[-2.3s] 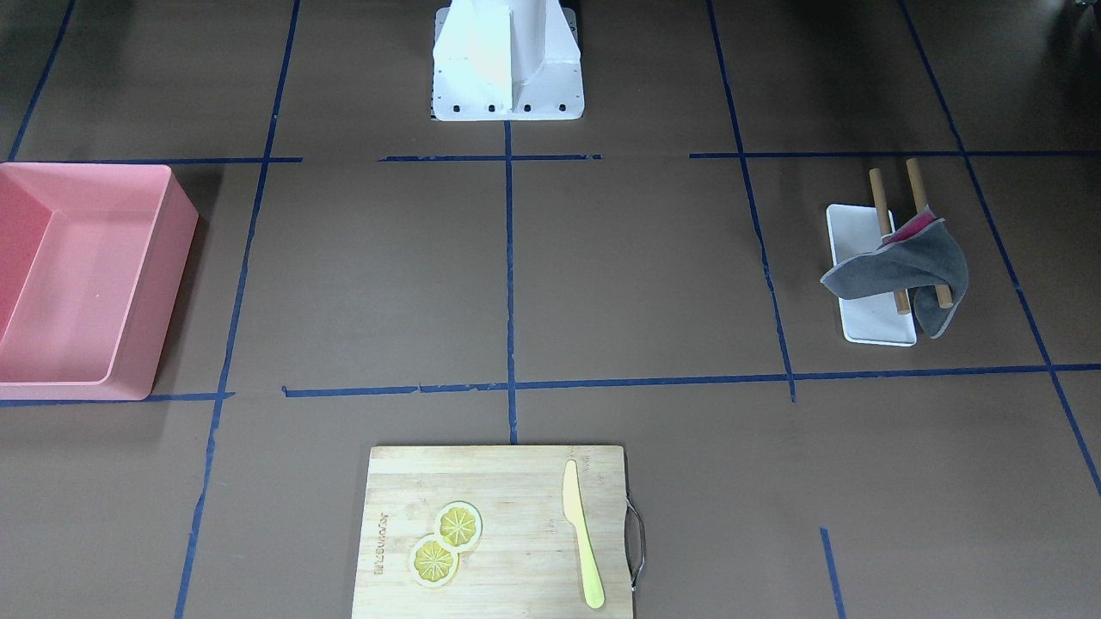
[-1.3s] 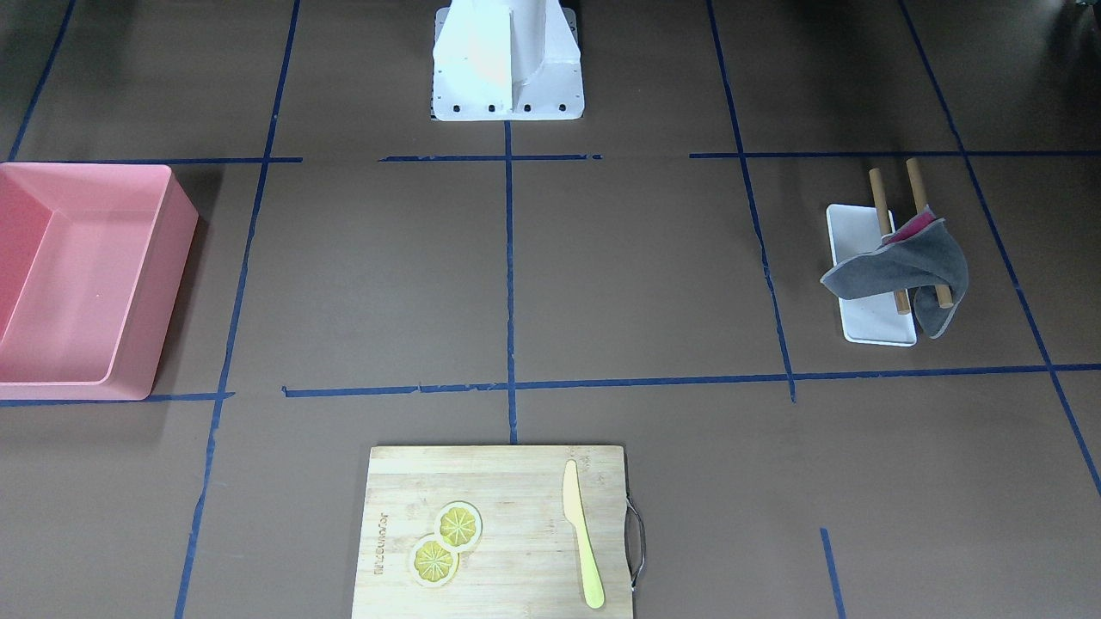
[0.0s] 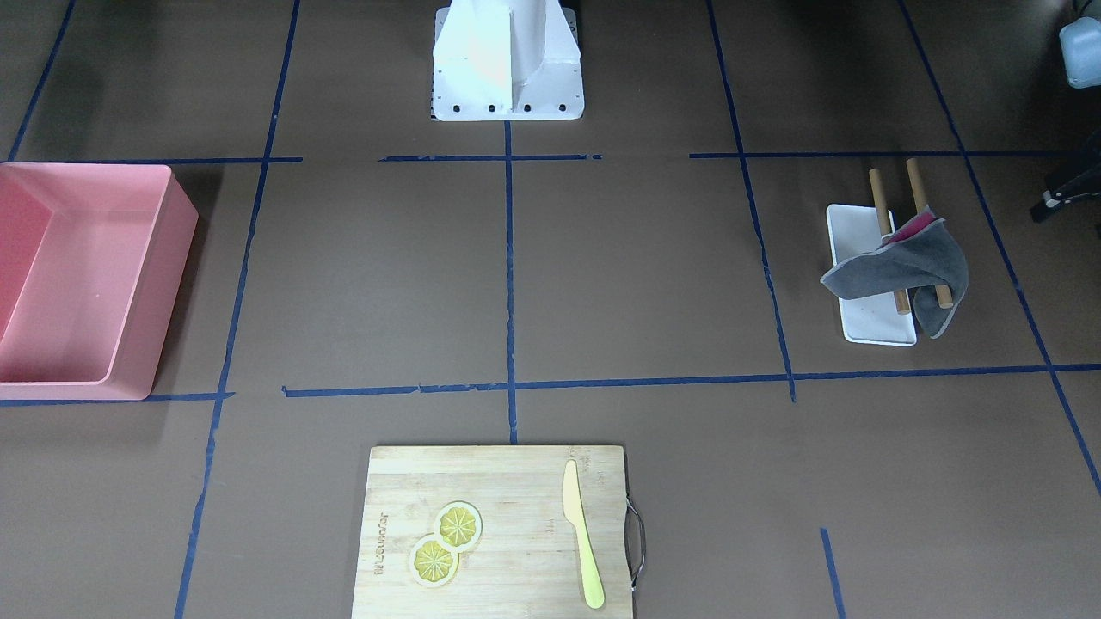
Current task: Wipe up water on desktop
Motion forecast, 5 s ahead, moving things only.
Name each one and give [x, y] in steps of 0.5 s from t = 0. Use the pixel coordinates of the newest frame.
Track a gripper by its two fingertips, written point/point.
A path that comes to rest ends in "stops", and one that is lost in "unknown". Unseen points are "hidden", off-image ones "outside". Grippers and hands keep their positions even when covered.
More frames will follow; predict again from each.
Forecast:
grey and pink cloth: [905, 267] [905, 267] [905, 267] [905, 266] [905, 264] [905, 263] [882, 261] [856, 260] [770, 228] [680, 195] [590, 162]
robot's left gripper: [1092, 235]/[1033, 219] [1022, 244]/[962, 240] [980, 244]/[922, 242] [963, 247]/[910, 244] [937, 251]/[929, 250] [935, 247]/[932, 247] [929, 226]/[926, 227] [880, 230]/[879, 232] [753, 207]/[752, 209] [661, 160]/[659, 160] [606, 128]/[603, 128]
robot's right gripper: outside outside outside outside outside outside outside [12, 250]/outside [121, 255]/[57, 315] [299, 228]/[260, 295] [407, 189]/[378, 257]

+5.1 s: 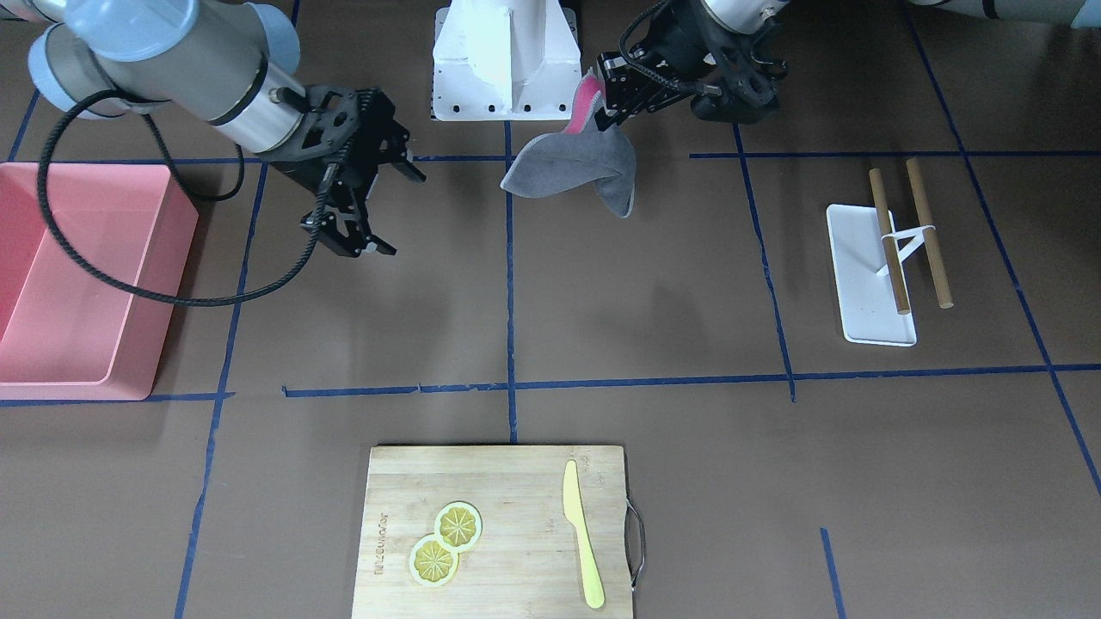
grey and pink cloth: [576, 156] [562, 156] [551, 150] [543, 139] [539, 134] [531, 143] [492, 188] [454, 232] [414, 261] [371, 265] [332, 269]
robot's left gripper: [601, 127]/[598, 127] [584, 131]/[581, 131] [563, 117]/[560, 116] [552, 107]/[549, 107] [550, 106]/[547, 105] [551, 106]/[548, 106] [579, 110]/[535, 100] [654, 151]/[593, 138] [809, 216]/[740, 200] [1060, 220]/[983, 206] outside
robot's right gripper: [419, 185]/[391, 252] [483, 147]/[458, 211] [507, 138]/[484, 198] [508, 147]/[491, 193] [502, 168]/[502, 170] [501, 167]/[500, 168] [491, 176]/[491, 177] [446, 212]/[445, 213] [381, 237]/[380, 238] [332, 241]/[330, 241] [299, 226]/[298, 227]

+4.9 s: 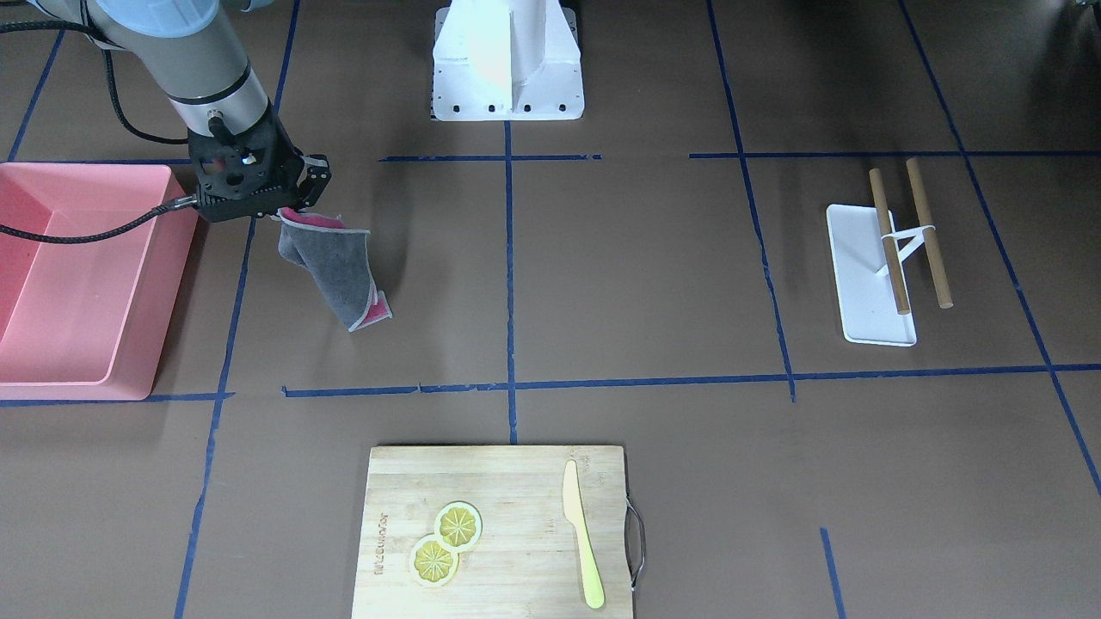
grey and pink cloth: [334, 268] [323, 275] [312, 282] [352, 280] [409, 274] [465, 269] [458, 276] [446, 284] [466, 288] [480, 283] [331, 273]
robot's right gripper: [299, 228]/[298, 229] [307, 217]/[305, 217] [254, 219]/[253, 219] [377, 232]/[376, 232] [529, 225]/[528, 225] [478, 229]/[477, 229] [314, 231]/[313, 231] [314, 249]/[313, 249] [485, 247]/[484, 247] [511, 239]/[510, 239] [340, 230]/[339, 230]

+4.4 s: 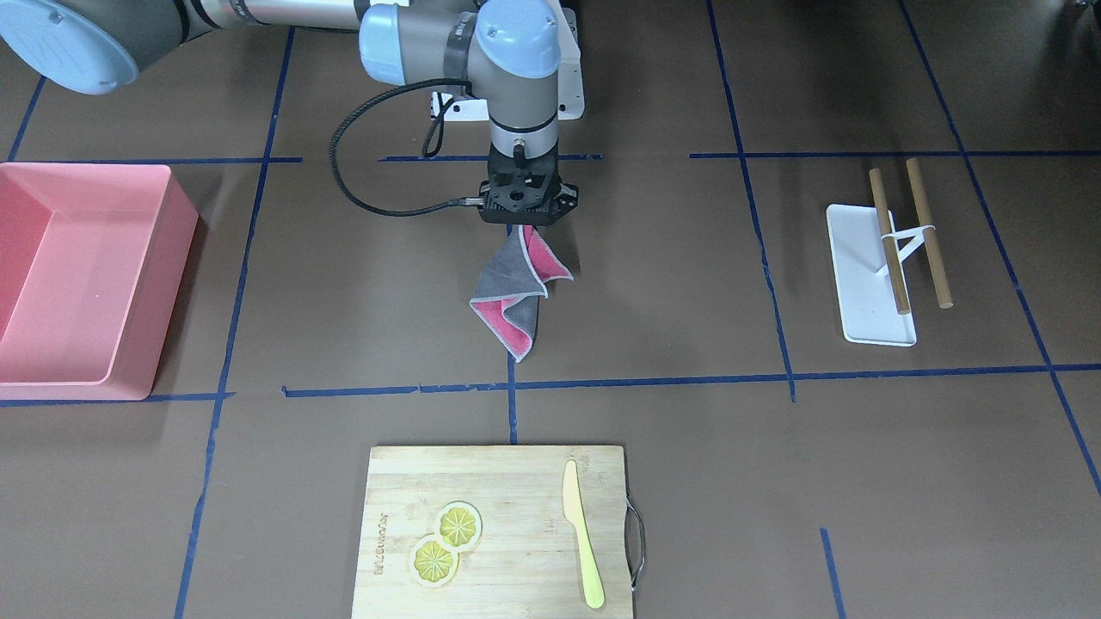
grey and pink cloth: [518, 285] [369, 276] [220, 266] [119, 257] [35, 248] [48, 268] [89, 297] [98, 303] stops
robot's right gripper: [530, 238]/[529, 238] [392, 235]/[391, 235] [196, 215]/[194, 215] outside outside outside outside outside outside stops

